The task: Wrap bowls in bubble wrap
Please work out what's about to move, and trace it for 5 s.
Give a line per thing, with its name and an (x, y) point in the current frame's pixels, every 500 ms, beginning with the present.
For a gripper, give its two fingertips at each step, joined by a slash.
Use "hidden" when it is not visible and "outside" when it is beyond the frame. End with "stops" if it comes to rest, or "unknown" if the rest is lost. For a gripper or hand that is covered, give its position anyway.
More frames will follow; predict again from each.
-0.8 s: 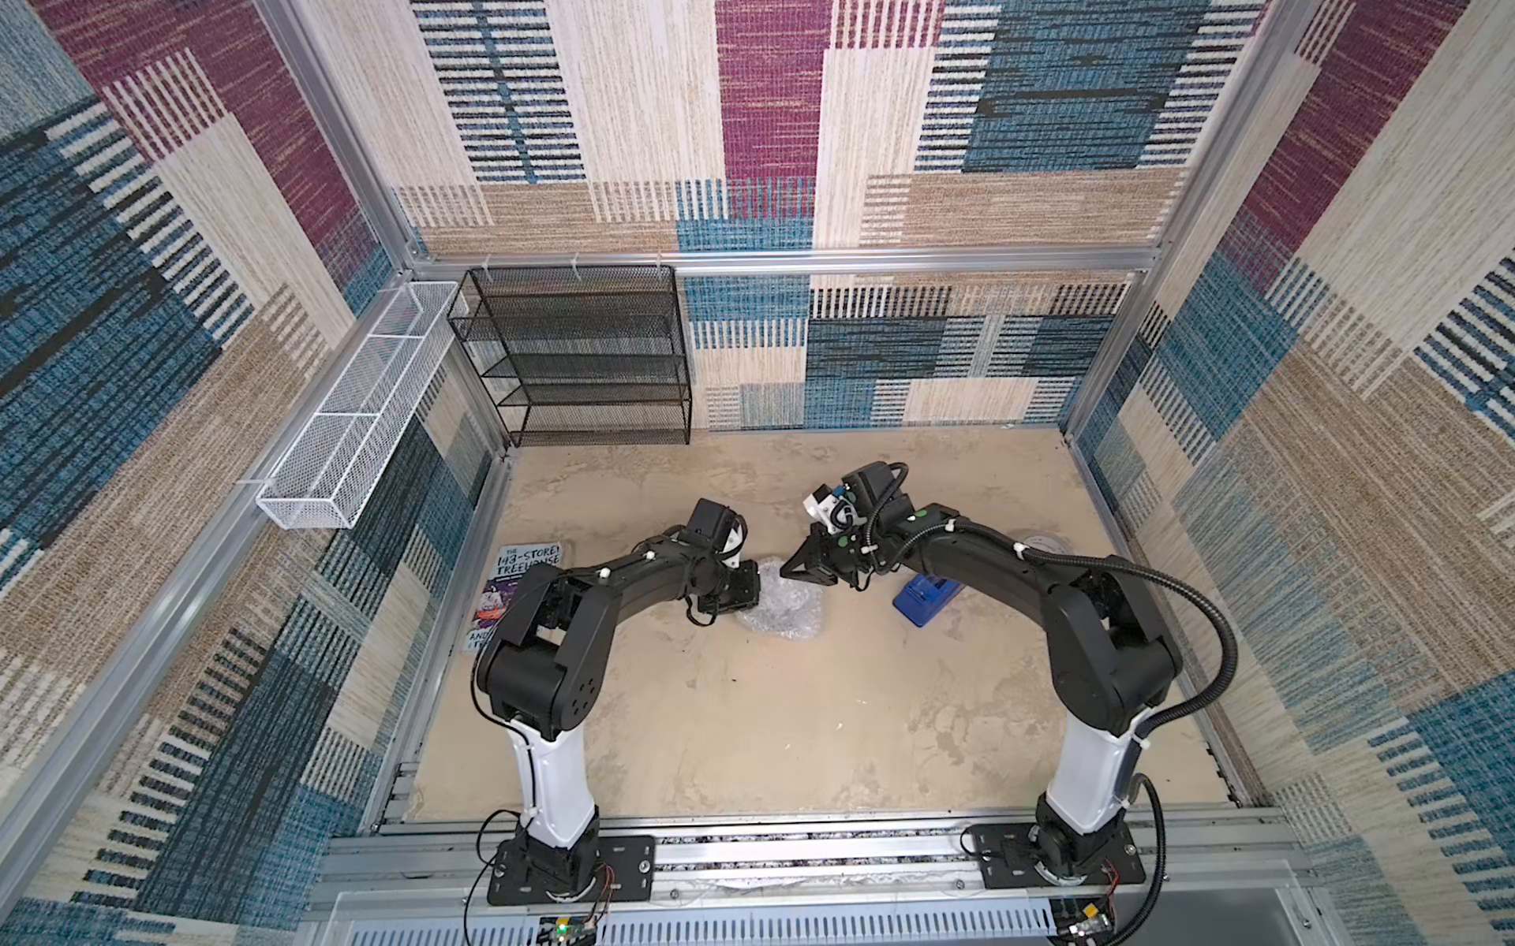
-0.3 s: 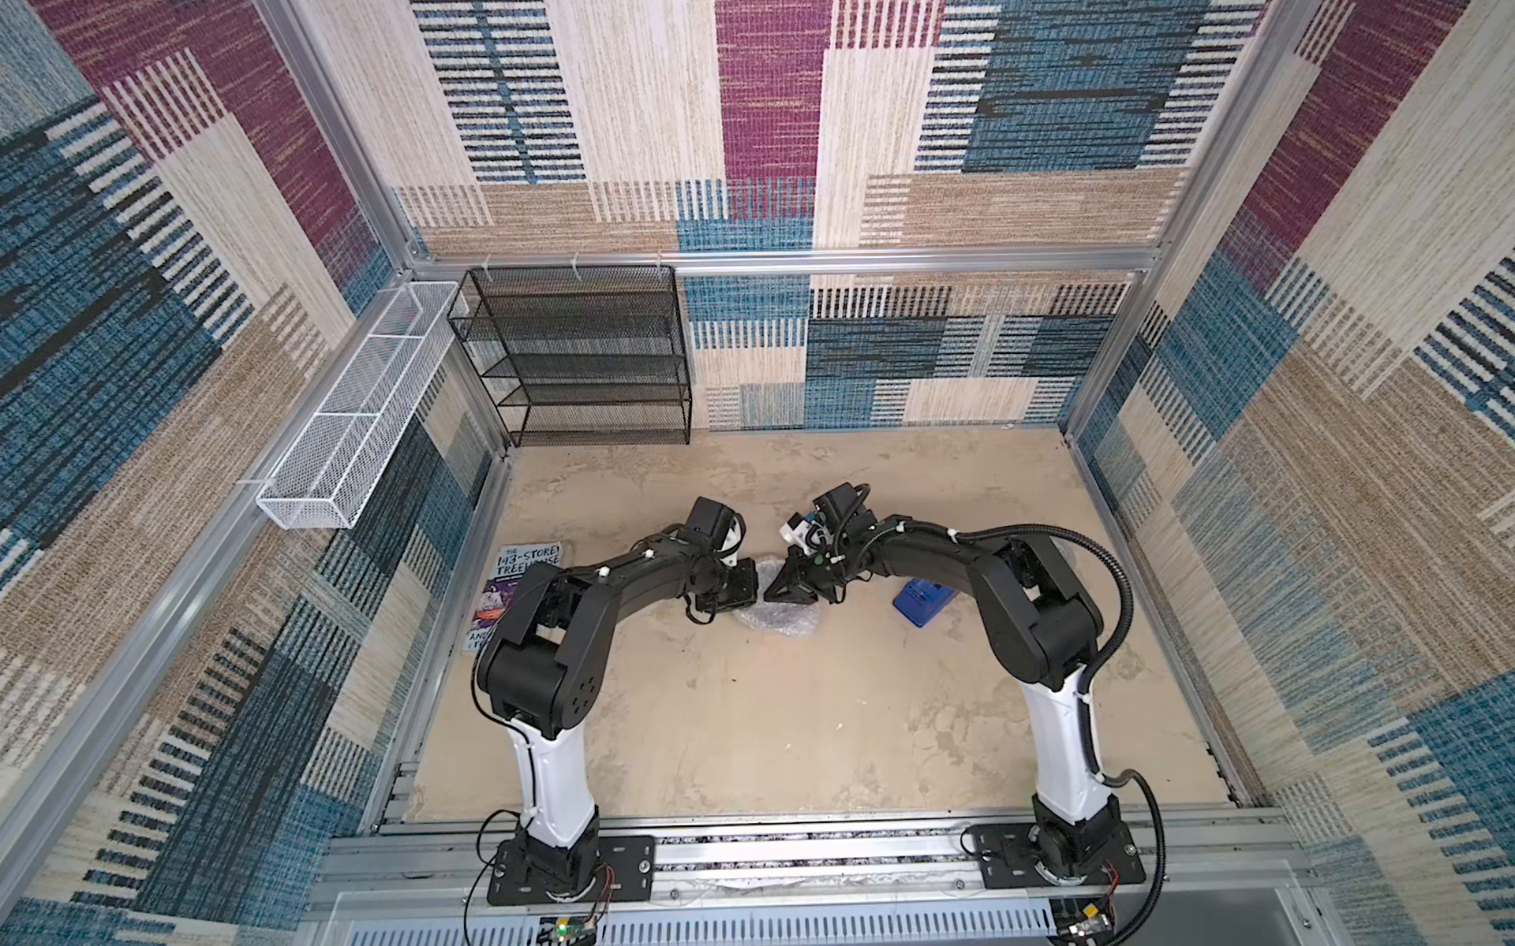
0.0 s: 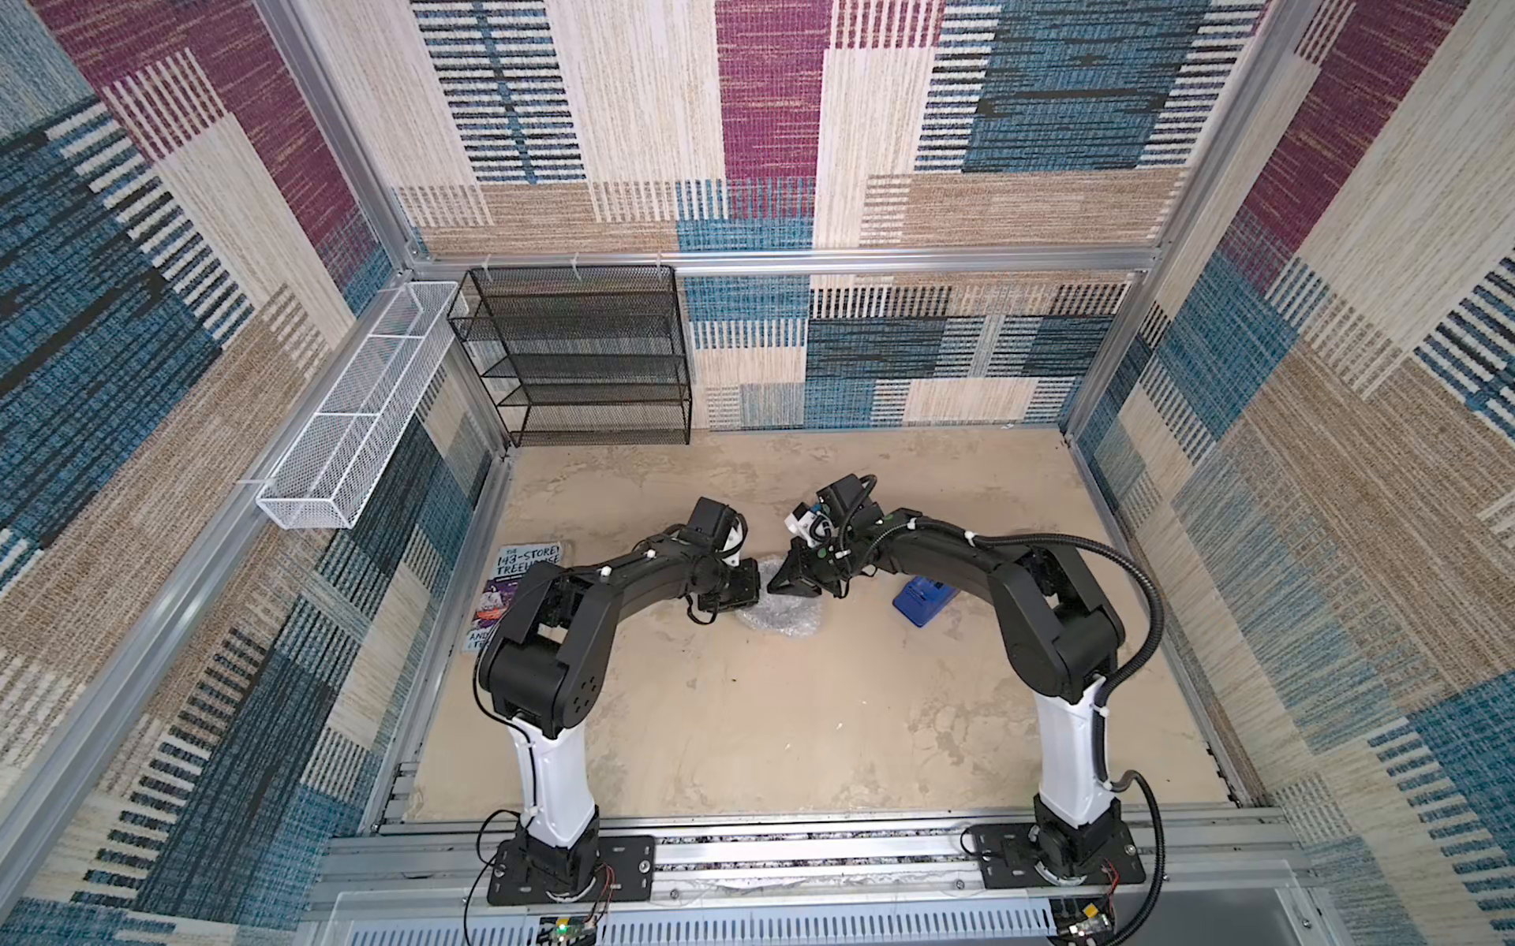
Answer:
robot's left gripper: (756, 599)/(761, 598) (755, 600)/(761, 599) (751, 598)/(757, 597) (751, 599)/(758, 597) (737, 598)/(765, 592) (719, 579)/(761, 571) (668, 563)/(725, 552) (571, 566)/(634, 561) (558, 588)/(617, 583) (554, 575)/(613, 566) (554, 574)/(614, 566)
robot's right gripper: (769, 587)/(771, 588) (759, 582)/(761, 583) (765, 566)/(767, 567) (774, 594)/(776, 594) (773, 577)/(775, 578) (776, 584)/(777, 584) (780, 548)/(784, 548) (872, 530)/(932, 526) (967, 540)/(1031, 549) (983, 552)/(1045, 557) (980, 548)/(1040, 551)

